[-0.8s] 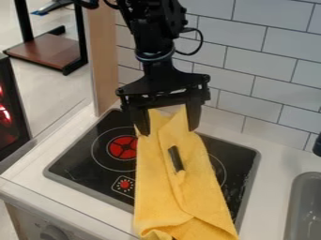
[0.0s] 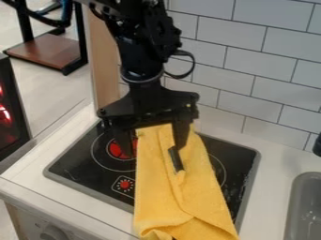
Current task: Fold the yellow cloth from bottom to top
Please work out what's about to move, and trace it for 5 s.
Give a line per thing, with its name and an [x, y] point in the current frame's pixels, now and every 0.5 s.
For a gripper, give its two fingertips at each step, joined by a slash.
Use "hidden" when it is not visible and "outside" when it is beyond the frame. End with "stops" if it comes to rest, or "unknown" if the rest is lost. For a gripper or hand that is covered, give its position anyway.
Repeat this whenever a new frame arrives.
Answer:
yellow cloth: [177, 183] [177, 183] [177, 183] [177, 183] [177, 183] [177, 183] [179, 181] [179, 171] [178, 161] [176, 155] [171, 148]
black robot gripper: [128, 156]/[180, 149] [124, 197]/[183, 194] [113, 230]/[170, 231] [126, 235]/[178, 236] [139, 238]/[186, 238] [156, 238]/[173, 238] [169, 228]/[179, 229] [174, 187]/[182, 187] [179, 147]/[186, 146] [169, 142]/[176, 140] [152, 156]/[159, 154]

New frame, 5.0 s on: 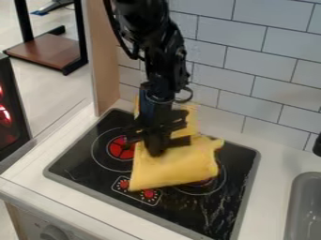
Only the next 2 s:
yellow cloth: [171, 148] [171, 148] [172, 149] [174, 152] [177, 154]
black robot gripper: [152, 156]/[159, 154] [149, 157]/[160, 153] [143, 152]/[161, 145] [134, 137]/[161, 126] [125, 123]/[161, 107]

